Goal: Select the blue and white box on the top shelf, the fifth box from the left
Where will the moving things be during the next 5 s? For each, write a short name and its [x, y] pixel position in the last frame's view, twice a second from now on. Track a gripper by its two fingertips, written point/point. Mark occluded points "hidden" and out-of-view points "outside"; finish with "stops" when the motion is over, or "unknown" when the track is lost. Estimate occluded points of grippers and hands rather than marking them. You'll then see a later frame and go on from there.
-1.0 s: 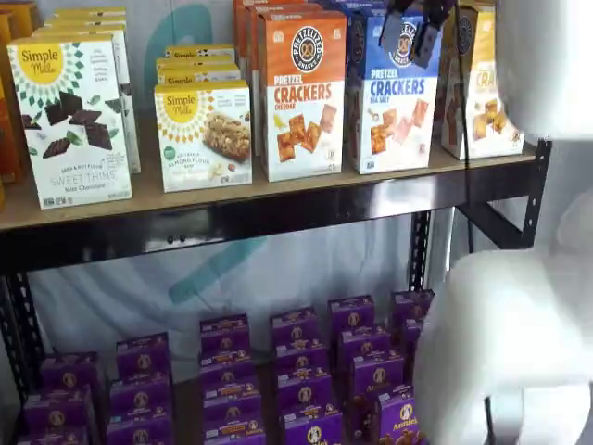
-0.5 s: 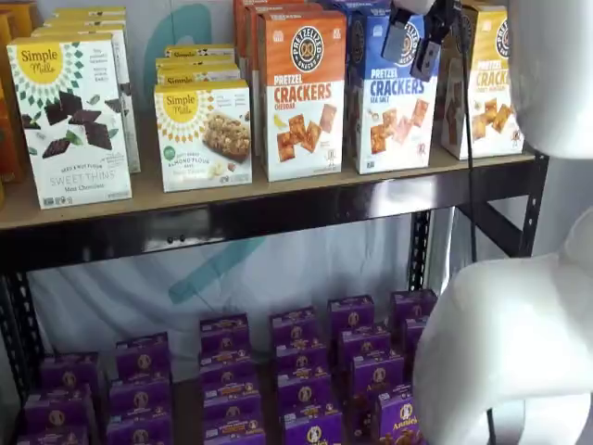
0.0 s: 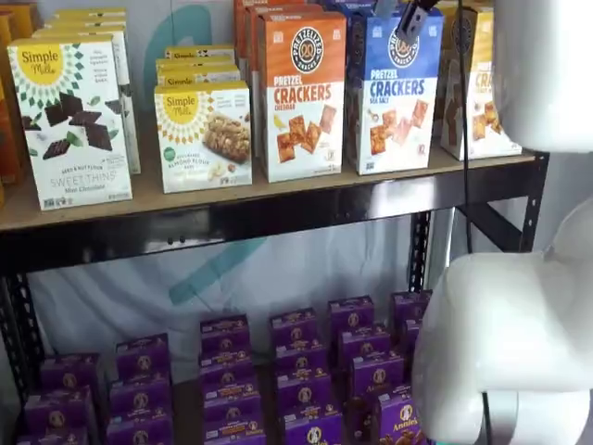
robot gripper: [381, 16]/[405, 40] [383, 18]/[401, 40] [384, 21]/[398, 41] [388, 26]/[397, 44] [393, 34]/[402, 51] [399, 39]/[408, 55] [401, 40]/[410, 56] [402, 40]/[410, 55] [400, 44]/[407, 59] [399, 45]/[404, 59] [405, 45]/[410, 59]

